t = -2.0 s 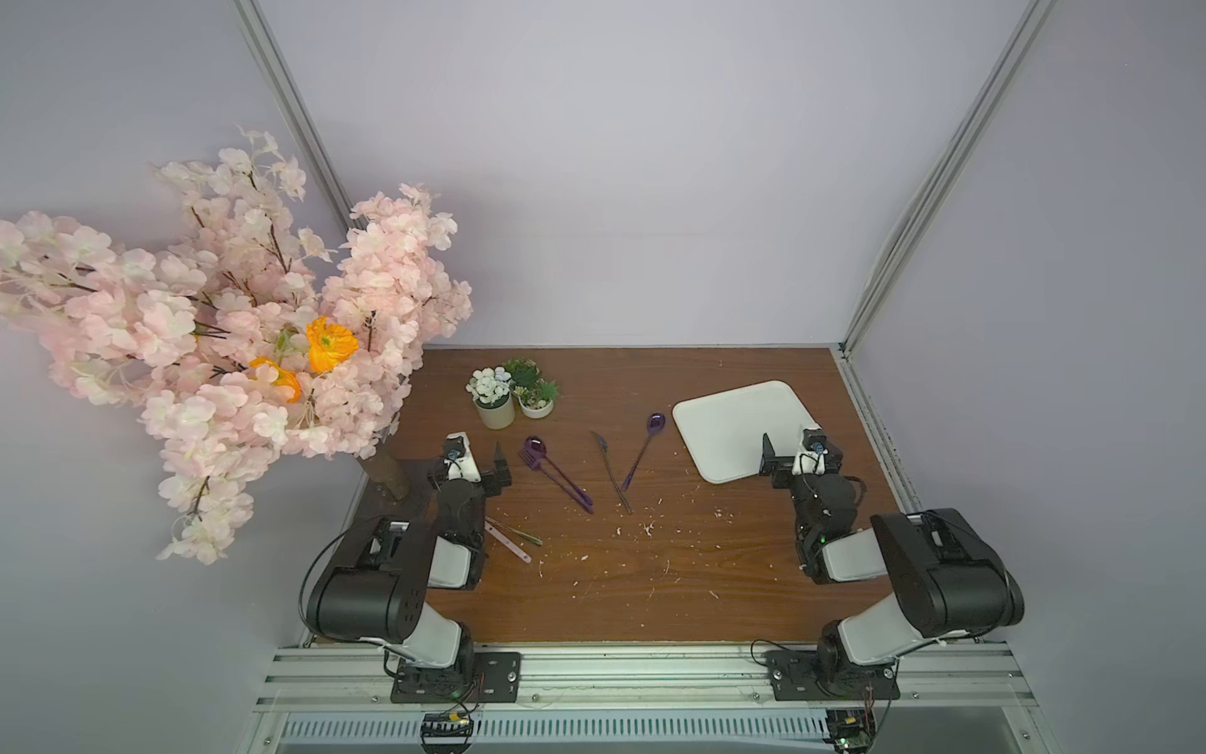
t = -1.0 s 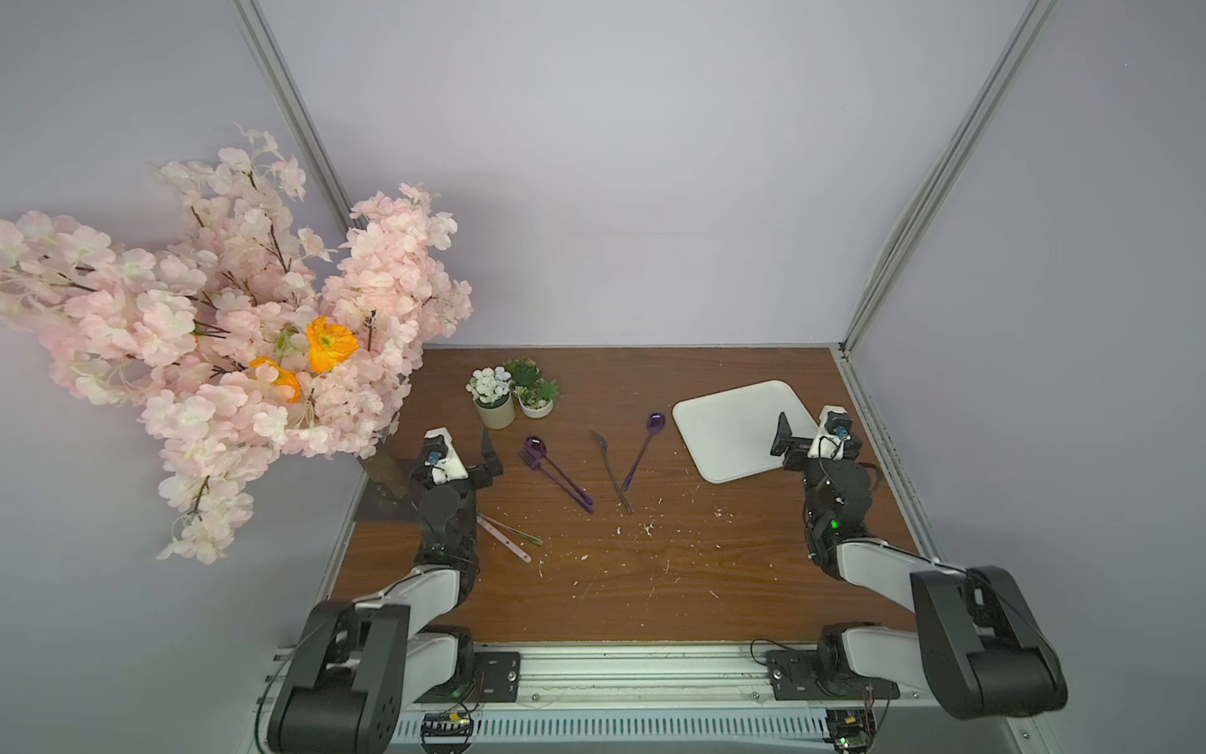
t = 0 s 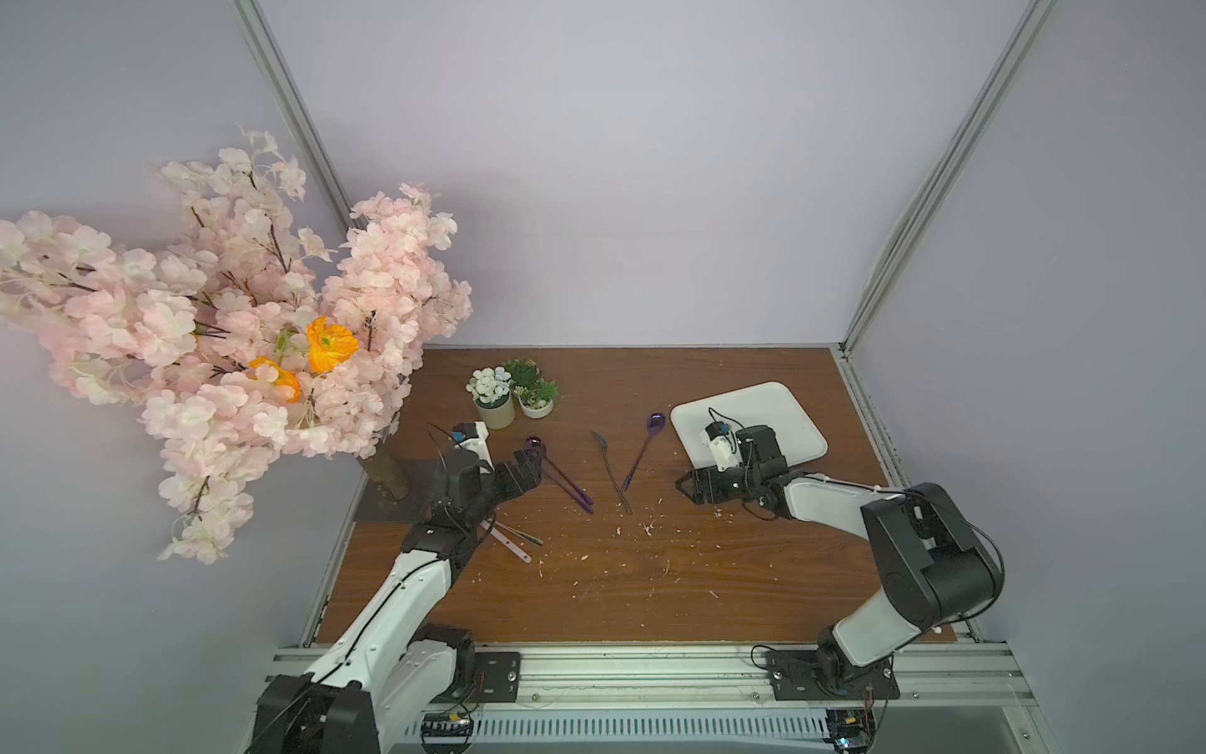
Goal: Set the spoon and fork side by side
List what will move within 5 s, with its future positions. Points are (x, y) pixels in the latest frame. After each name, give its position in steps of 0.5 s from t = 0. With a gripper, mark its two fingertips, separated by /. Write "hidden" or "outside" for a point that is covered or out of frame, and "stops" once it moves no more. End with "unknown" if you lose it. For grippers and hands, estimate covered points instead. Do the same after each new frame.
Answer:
white tray: (748, 434) (734, 457) (714, 493) (703, 513) (703, 513) (704, 516) (706, 525) stops
robot's left gripper: (504, 464)/(540, 451) (503, 464)/(540, 452) (505, 465)/(542, 453) (518, 465)/(553, 455) (519, 470)/(555, 460) (462, 478)/(504, 455) (451, 484)/(492, 456) (453, 502)/(488, 471) (466, 531)/(501, 496) (447, 514)/(481, 479) (439, 515)/(475, 480)
robot's right gripper: (677, 485)/(703, 480) (669, 533)/(695, 529) (629, 572)/(652, 568) (691, 456)/(722, 459) (683, 430)/(712, 430) (697, 459)/(728, 458) (708, 457)/(742, 452) (695, 437)/(740, 420) (651, 456)/(676, 440) (568, 481)/(580, 469) (597, 458)/(612, 450)

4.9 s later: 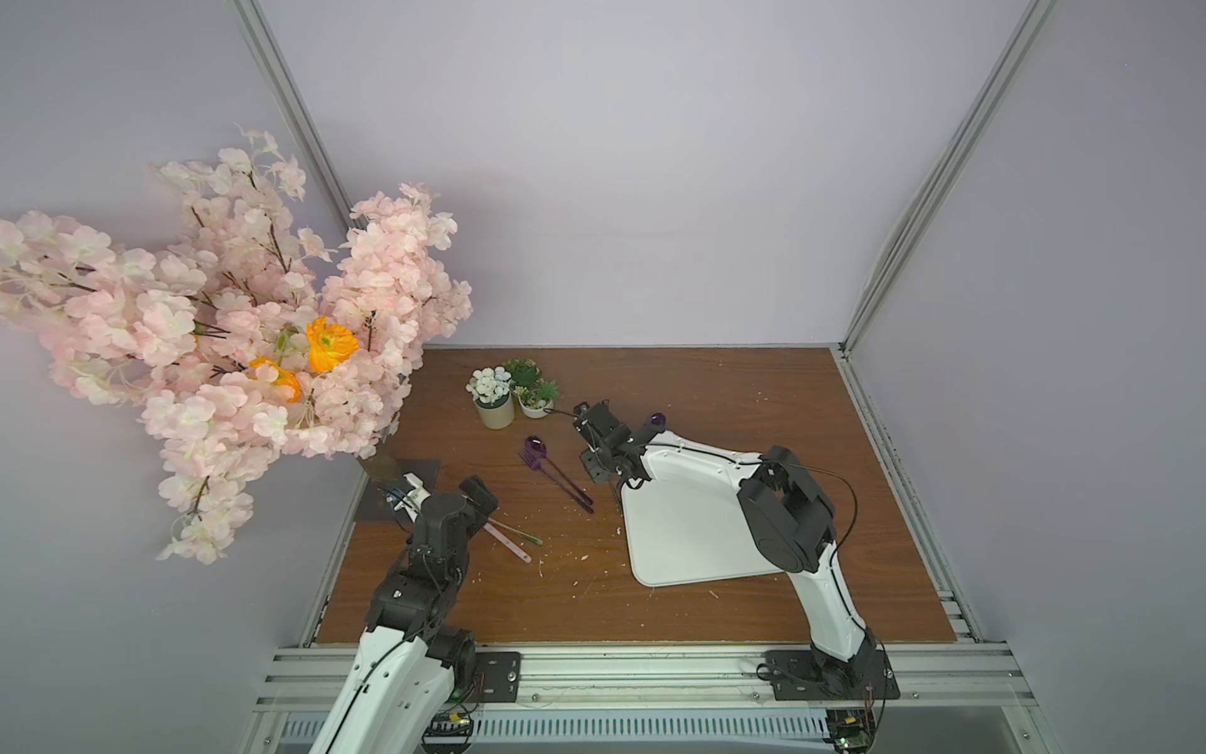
blue fork: (610, 469) (609, 469) (607, 469) (597, 464) (624, 450) (641, 437) (641, 440) (635, 450) (633, 458) (654, 455) (676, 494)
robot's left gripper: (439, 515)/(476, 480) (436, 514)/(474, 480) (436, 514)/(474, 480) (445, 510)/(484, 479) (570, 475)/(593, 477) (637, 471)/(648, 478) (652, 470)/(652, 470) (639, 478)/(639, 478) (637, 486)/(637, 486) (625, 481)/(637, 486) (543, 458)/(581, 459)
robot's right gripper: (592, 461)/(607, 453) (598, 455)/(611, 449) (599, 456)/(602, 455) (585, 447)/(585, 447) (629, 423)/(629, 423) (638, 419)/(638, 419) (639, 419)/(639, 419) (636, 422)/(645, 422) (621, 449)/(629, 447) (632, 444)/(632, 444) (682, 491)/(682, 491)

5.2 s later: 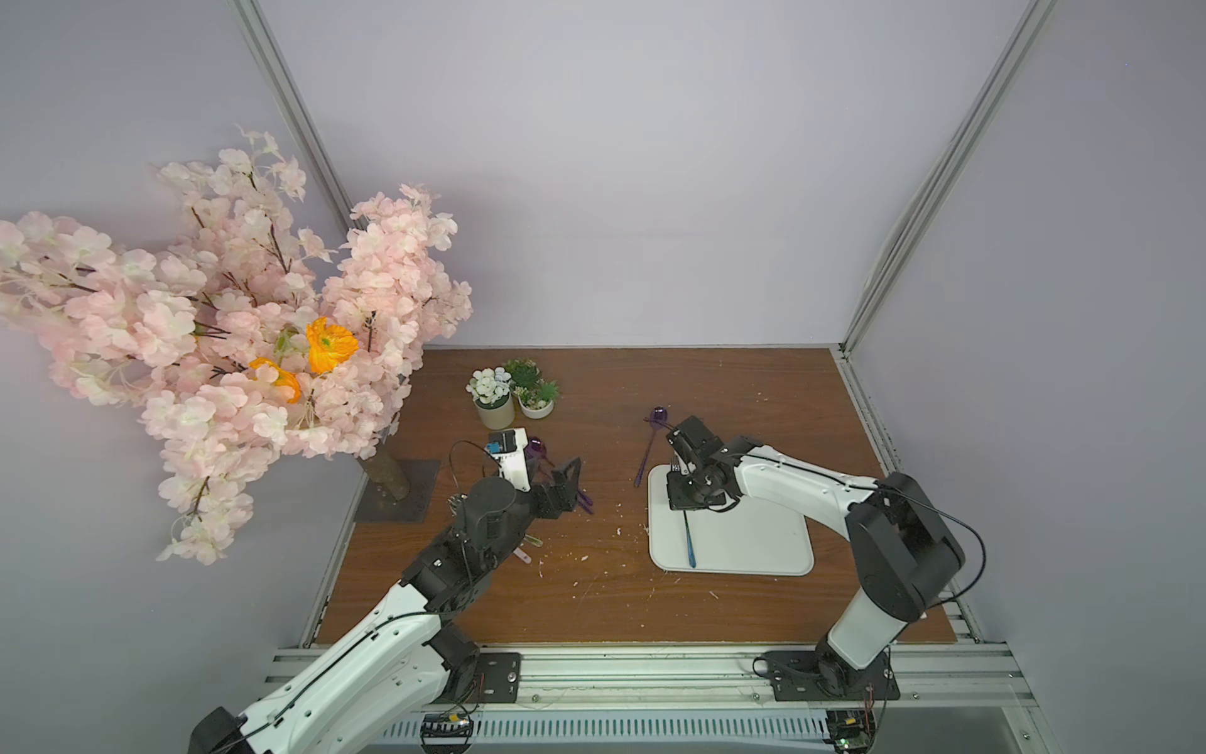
blue-violet spoon: (650, 441) (650, 441) (650, 441) (650, 441) (650, 441) (650, 441) (650, 441) (647, 440) (625, 439) (606, 440) (656, 446)
robot's left gripper: (538, 460)/(578, 460) (539, 464)/(578, 464) (537, 465)/(576, 465) (536, 466)/(574, 466) (533, 466)/(572, 465) (530, 467)/(570, 464) (529, 469)/(570, 467) (526, 467)/(566, 465) (520, 467)/(561, 463) (513, 465)/(554, 460) (510, 464)/(552, 459)
robot's right gripper: (678, 501)/(678, 501) (663, 504)/(663, 504) (659, 505)/(659, 505) (656, 504)/(661, 505) (658, 501)/(670, 503) (655, 447)/(672, 449) (642, 440)/(656, 442) (645, 437)/(655, 438) (624, 429)/(624, 429) (594, 428)/(594, 428) (651, 434)/(651, 434)

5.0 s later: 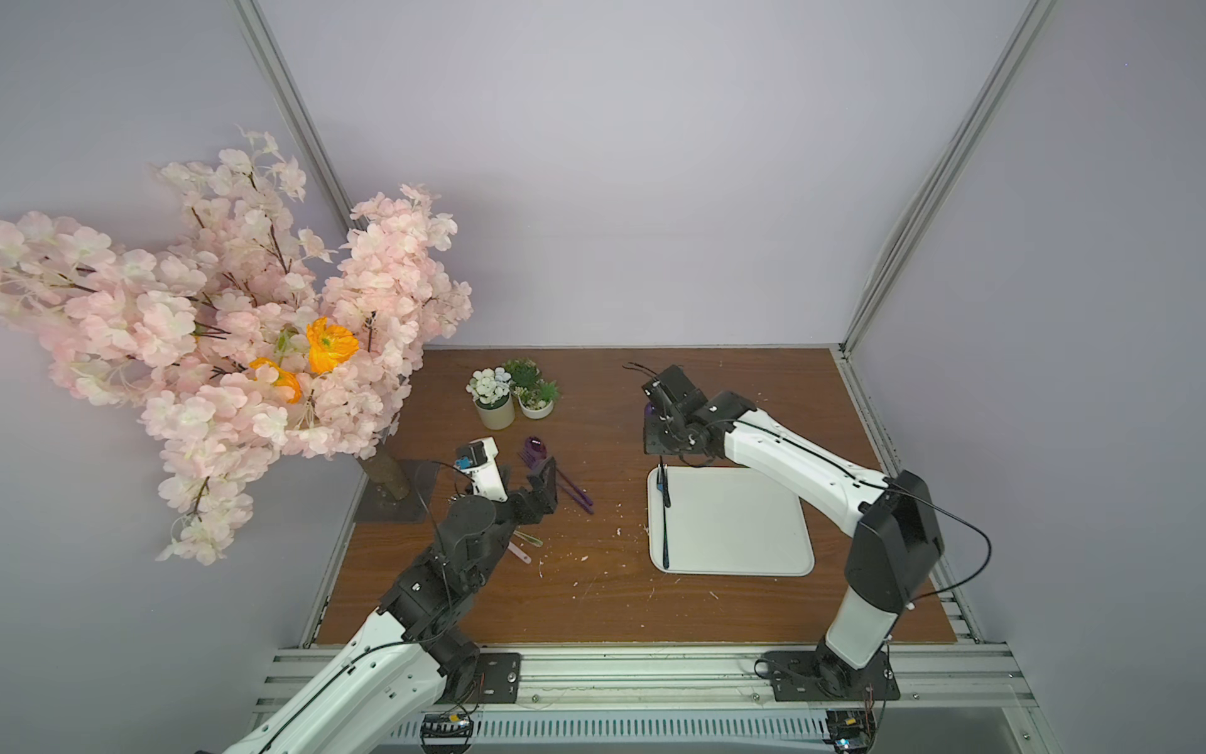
blue-violet spoon: (660, 447) (689, 515) stops
robot's left gripper: (510, 464)/(552, 459) (512, 465)/(553, 460) (513, 465)/(554, 460) (512, 465)/(554, 460) (512, 465)/(554, 460) (509, 466)/(554, 459) (456, 483)/(502, 458) (417, 495)/(461, 462) stops
robot's right gripper: (658, 440)/(658, 440) (687, 505)/(687, 505) (682, 505)/(682, 505) (682, 503)/(682, 503) (679, 503)/(681, 504) (673, 501)/(691, 504) (612, 456)/(638, 448) (543, 483)/(554, 473) (539, 481)/(547, 474) (543, 481)/(552, 473) (547, 482)/(558, 471)

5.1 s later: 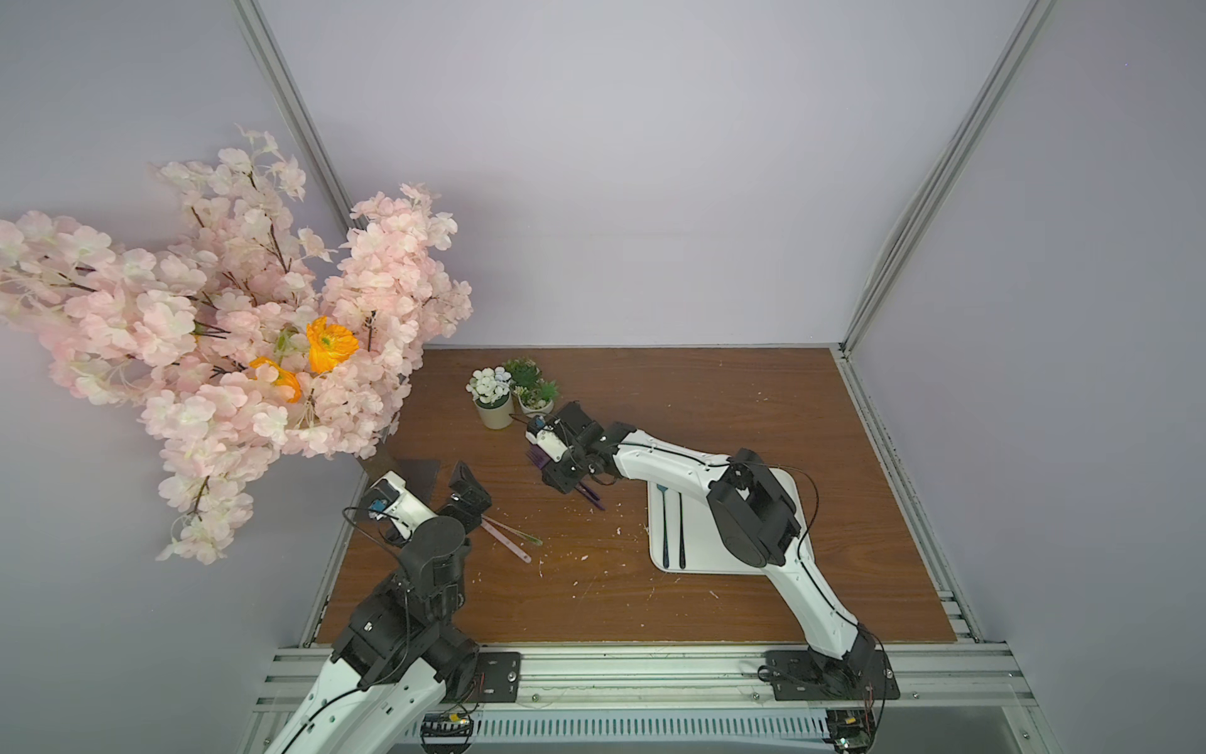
purple fork: (563, 481) (563, 481) (562, 483) (570, 482) (627, 479) (695, 500) (711, 517) stops
robot's left gripper: (416, 498)/(461, 465) (418, 498)/(463, 465) (419, 498)/(463, 465) (415, 499)/(459, 465) (427, 497)/(470, 465) (444, 490)/(487, 461) stops
robot's right gripper: (545, 481)/(557, 470) (550, 481)/(563, 469) (557, 481)/(561, 477) (558, 488)/(558, 488) (610, 464)/(610, 464) (696, 505)/(696, 505) (707, 508)/(707, 508) (712, 508)/(712, 508) stops

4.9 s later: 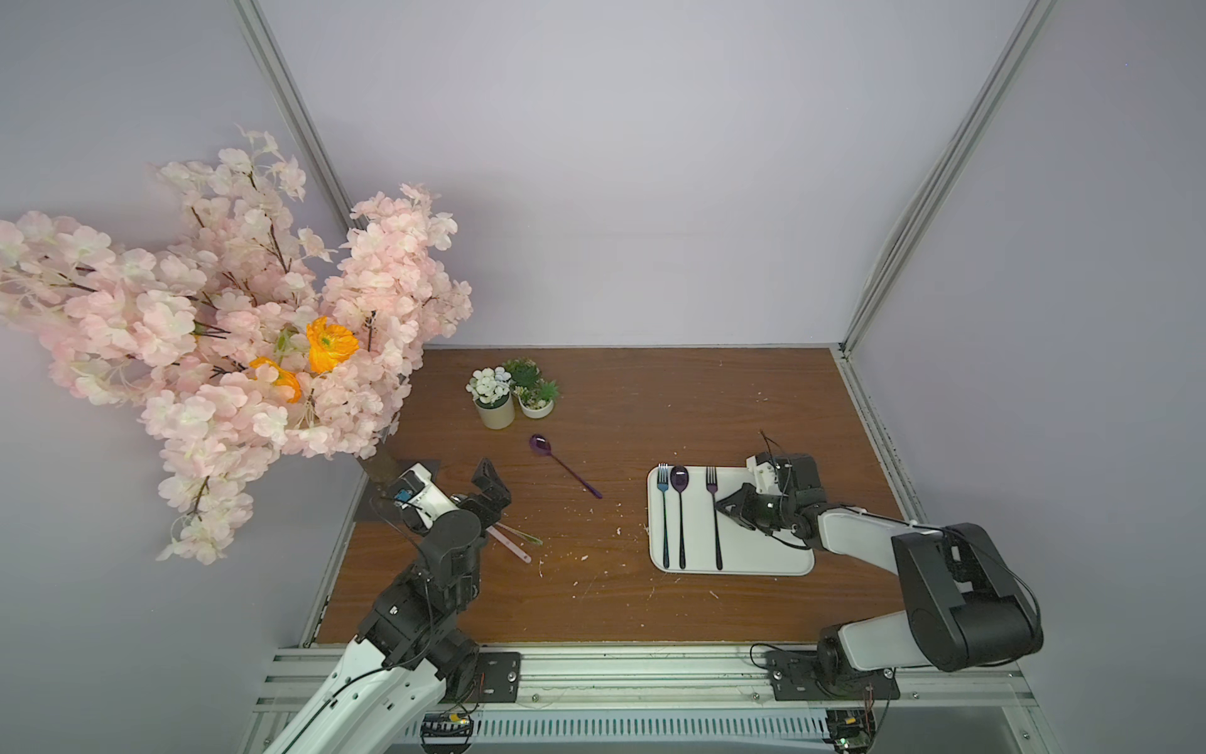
purple spoon: (562, 464) (562, 464) (562, 464) (562, 464) (563, 468) (568, 481) (581, 504) (619, 506) (714, 497) (741, 516) (735, 518)
robot's left gripper: (443, 490)/(485, 461) (440, 491)/(483, 462) (408, 494)/(452, 460) (396, 500)/(437, 464) stops
robot's right gripper: (716, 506)/(717, 506) (714, 482)/(725, 487) (600, 463)/(621, 451) (551, 463)/(567, 448) (554, 465)/(562, 457) (563, 481)/(563, 481) (567, 494)/(567, 494) (603, 489)/(603, 489) (713, 481)/(713, 481) (741, 503)/(741, 503) (732, 505)/(732, 505)

